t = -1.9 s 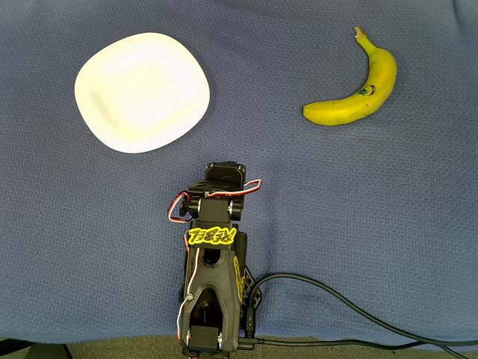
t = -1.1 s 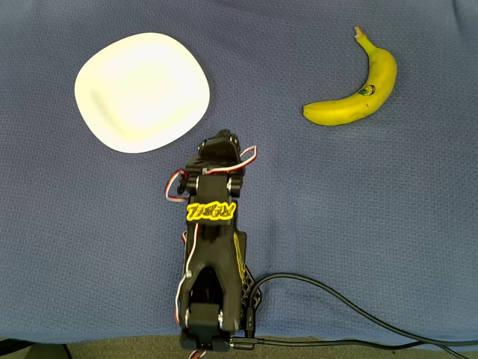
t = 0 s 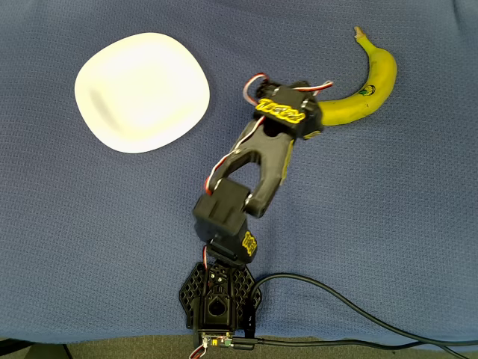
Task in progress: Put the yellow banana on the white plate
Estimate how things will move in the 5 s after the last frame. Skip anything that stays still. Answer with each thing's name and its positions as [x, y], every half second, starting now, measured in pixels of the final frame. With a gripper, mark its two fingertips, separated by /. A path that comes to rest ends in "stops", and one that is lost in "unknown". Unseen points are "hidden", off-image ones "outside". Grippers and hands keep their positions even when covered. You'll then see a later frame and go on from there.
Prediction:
yellow banana: [363, 91] [363, 91] [363, 91] [363, 91] [363, 91] [363, 91] [363, 91] [364, 93] [366, 95] [361, 101] [343, 93]
black robot gripper: [296, 124]/[298, 107] [326, 114]/[326, 84] [341, 114]/[341, 80] [343, 120]/[342, 85] [344, 126]/[344, 89] [343, 128]/[343, 91] [341, 129]/[340, 92] [341, 128]/[340, 101] [341, 128]/[340, 105] [334, 132]/[334, 108] [318, 125]/[316, 102]

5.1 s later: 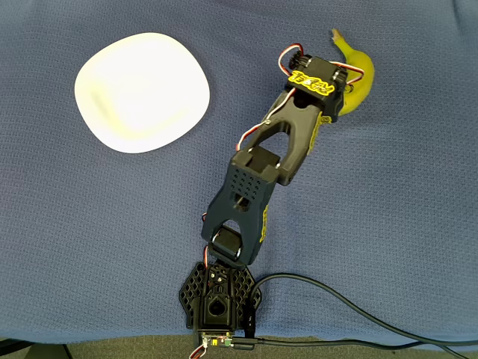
yellow banana: [341, 92] [304, 61] [237, 55] [191, 85] [183, 94] [169, 101] [162, 93] [160, 96] [159, 95] stops
black robot gripper: [315, 124]/[314, 100] [279, 95]/[277, 69] [217, 91]/[212, 65] [175, 121]/[169, 96] [169, 129]/[162, 104] [158, 135]/[150, 111] [152, 126]/[143, 103] [151, 128]/[142, 105] [151, 127]/[142, 104] [150, 125]/[141, 101] [150, 125]/[139, 92]

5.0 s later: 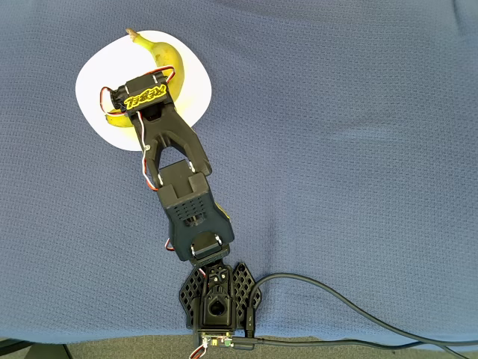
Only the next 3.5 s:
black robot gripper: [150, 125]/[139, 91] [150, 125]/[137, 73] [150, 127]/[138, 84] [156, 132]/[145, 92] [172, 143]/[163, 111] [199, 165]/[196, 146] [214, 176]/[213, 167] [223, 181]/[223, 175]

